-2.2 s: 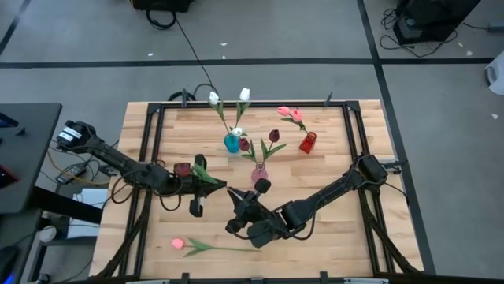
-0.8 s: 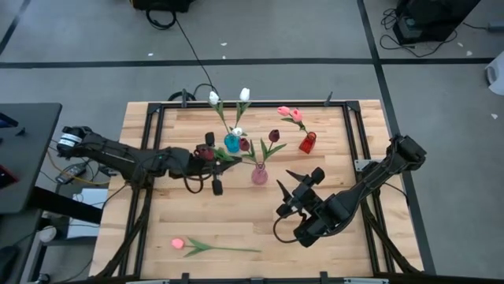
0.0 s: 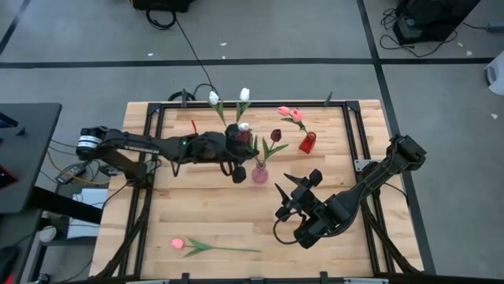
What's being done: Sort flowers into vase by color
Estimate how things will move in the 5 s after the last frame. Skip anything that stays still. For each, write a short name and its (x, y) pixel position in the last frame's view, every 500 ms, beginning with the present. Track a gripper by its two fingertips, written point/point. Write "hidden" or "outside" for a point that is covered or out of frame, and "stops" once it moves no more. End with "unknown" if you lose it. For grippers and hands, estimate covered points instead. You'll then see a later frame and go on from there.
dark red tulip: (247, 146) (253, 147) (253, 151) (256, 159) stops
pink tulip: (213, 248) (213, 248) (213, 248) (213, 248) (213, 248) (213, 248) (213, 248) (213, 248) (213, 248) (217, 237) (224, 219)
robot's left gripper: (258, 152)/(258, 152) (262, 156)/(262, 158) (260, 156)/(260, 165) (257, 156)/(257, 165) (250, 157)/(249, 166) (231, 192)/(227, 201) (223, 216)/(218, 225) stops
robot's right gripper: (276, 184)/(285, 174) (274, 185)/(283, 175) (274, 185)/(283, 175) (274, 185)/(283, 175) (274, 186)/(283, 176) (245, 230)/(247, 217) (244, 254)/(244, 243) (249, 256)/(248, 245) (259, 258)/(258, 249) (262, 250)/(262, 250) (274, 229)/(274, 229)

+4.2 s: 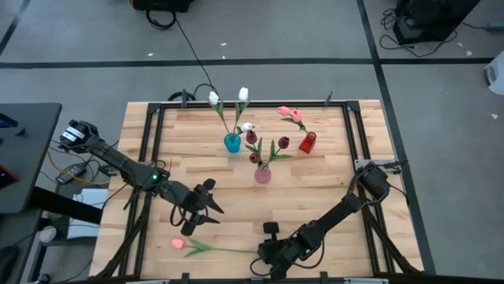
pink tulip: (213, 248) (220, 230) (227, 212) (232, 196) (234, 183) (237, 170) (239, 178) (239, 197) (244, 207) stops
robot's left gripper: (223, 213)/(219, 222) (223, 214)/(218, 223) (223, 214)/(218, 223) (224, 213)/(220, 223) (225, 207)/(221, 217) (226, 219)/(222, 229) (238, 192)/(237, 202) (240, 190)/(238, 200) (241, 196)/(239, 208) (249, 198)/(247, 213) (249, 204)/(248, 207)
robot's right gripper: (260, 254)/(260, 252) (268, 238)/(268, 238) (278, 224)/(278, 224) (279, 205)/(279, 205) (276, 207)/(276, 206) (278, 192)/(278, 192) (280, 200)/(280, 200) (274, 203)/(274, 203) (269, 205)/(269, 205) (266, 204)/(266, 204) (263, 207)/(264, 206)

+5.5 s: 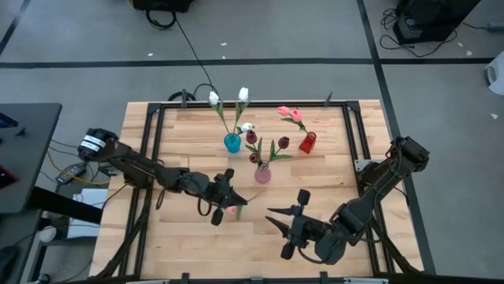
pink tulip: (240, 205) (238, 197) (241, 193) (241, 193) (240, 195) (240, 196) (240, 199) (242, 204) (239, 201) (253, 160) (252, 160)
robot's left gripper: (247, 203)/(247, 203) (241, 195)/(241, 195) (244, 188)/(244, 188) (244, 186)/(244, 187) (244, 186)/(244, 187) (244, 187)/(244, 188) (244, 187)/(244, 189) (243, 181)/(241, 191) (233, 174)/(232, 185) stops
robot's right gripper: (266, 216)/(268, 208) (258, 217)/(260, 208) (249, 211)/(248, 205) (247, 197)/(245, 196) (240, 197)/(237, 196) (237, 191)/(234, 190) (236, 194)/(236, 194) (238, 202)/(238, 202) (234, 196)/(234, 196) (256, 146)/(257, 145) (254, 142)/(255, 141)

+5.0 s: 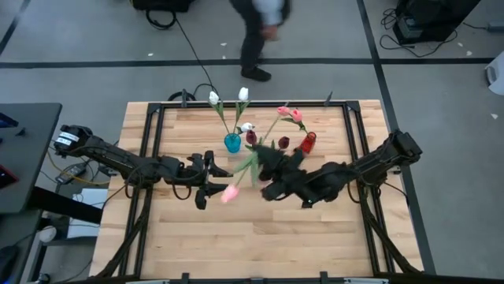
pink tulip: (252, 160) (257, 136) (273, 99) (290, 80) (329, 69) (335, 76) (337, 80) (333, 91) (329, 105) (325, 117) (322, 120)
robot's left gripper: (233, 176)/(232, 186) (233, 173)/(232, 184) (232, 165)/(233, 176) stops
robot's right gripper: (254, 142)/(255, 141) (248, 135)/(248, 135) (277, 84)/(277, 83) (290, 71)/(290, 70) (316, 65)/(317, 64) (321, 76)/(322, 75) (326, 87)/(327, 86) (331, 95)/(331, 94) (327, 110)/(327, 109) (317, 119)/(317, 118) (316, 118)/(316, 118)

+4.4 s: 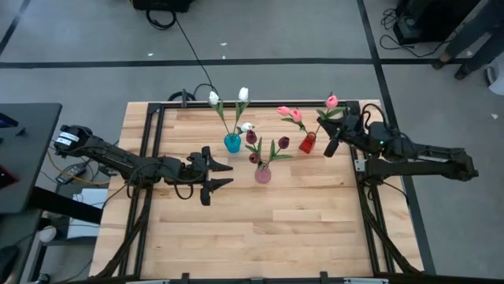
pink tulip: (325, 116) (323, 119) (320, 123) (318, 126) (318, 128) (318, 131) stops
robot's left gripper: (233, 169)/(233, 179) (233, 169)/(233, 179) (233, 169)/(233, 179) (233, 169)/(233, 179) (233, 169)/(233, 180) (227, 170)/(227, 180) (214, 165)/(213, 175) (204, 160)/(205, 169) stops
robot's right gripper: (317, 119)/(318, 118) (317, 118)/(317, 117) (311, 123)/(312, 123) (310, 131)/(311, 131) (310, 132)/(313, 129) (311, 137)/(317, 130) (324, 145)/(327, 137) (332, 144)/(332, 136) (325, 148)/(324, 140) (316, 156)/(316, 147) (315, 155)/(315, 146)

